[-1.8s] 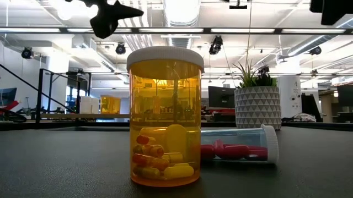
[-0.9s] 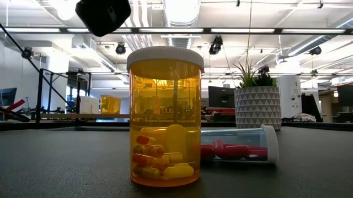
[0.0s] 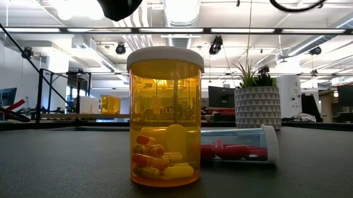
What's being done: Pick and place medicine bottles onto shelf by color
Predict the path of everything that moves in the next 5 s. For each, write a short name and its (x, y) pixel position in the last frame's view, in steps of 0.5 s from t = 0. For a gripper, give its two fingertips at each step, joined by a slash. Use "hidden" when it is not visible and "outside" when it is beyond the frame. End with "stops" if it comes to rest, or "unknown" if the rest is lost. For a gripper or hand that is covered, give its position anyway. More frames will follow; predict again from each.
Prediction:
right gripper: outside outside outside outside outside outside (343, 37)/(304, 31) outside (189, 1)/(186, 0) outside outside

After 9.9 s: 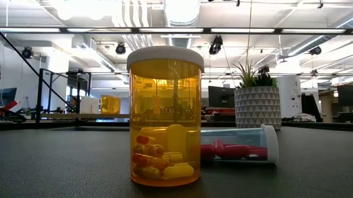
white medicine bottle: hidden hidden (186, 29) (109, 61) (79, 87) (79, 101) (79, 103) (79, 103) (78, 103) stops
left gripper: outside outside (179, 29)/(186, 22) (103, 58)/(111, 56) (73, 81)/(81, 82) (73, 96)/(82, 98) (73, 99)/(84, 100) (72, 100)/(84, 100) (72, 100)/(84, 101) (71, 100)/(83, 101) (68, 100)/(84, 101)
right gripper: outside outside (242, 12)/(234, 2) (234, 22)/(227, 16) (231, 13)/(223, 7) outside outside outside (222, 4)/(215, 2) stops

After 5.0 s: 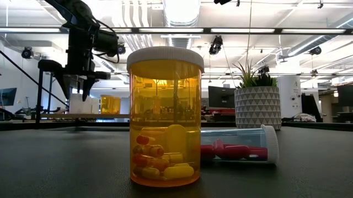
left gripper: (68, 100)/(84, 101) (74, 94)/(90, 97) (110, 74)/(124, 68) (155, 26)/(160, 24) outside outside outside outside outside outside outside
right gripper: (222, 4)/(215, 3) (222, 4)/(215, 3) (222, 9)/(215, 7) (218, 6)/(211, 4) outside outside outside (271, 43)/(269, 15) (261, 101)/(262, 76) (252, 159)/(255, 137) (245, 154)/(246, 142)

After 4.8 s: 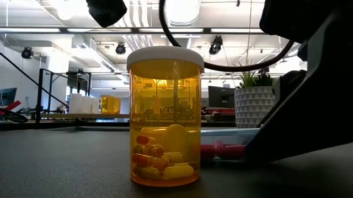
clear blue bottle with red pills: (234, 145) (233, 144) (236, 20) hidden hidden hidden hidden hidden hidden hidden hidden
right gripper: (246, 155)/(248, 141) (244, 153)/(243, 143) (246, 26)/(242, 8) outside outside outside outside outside outside outside outside

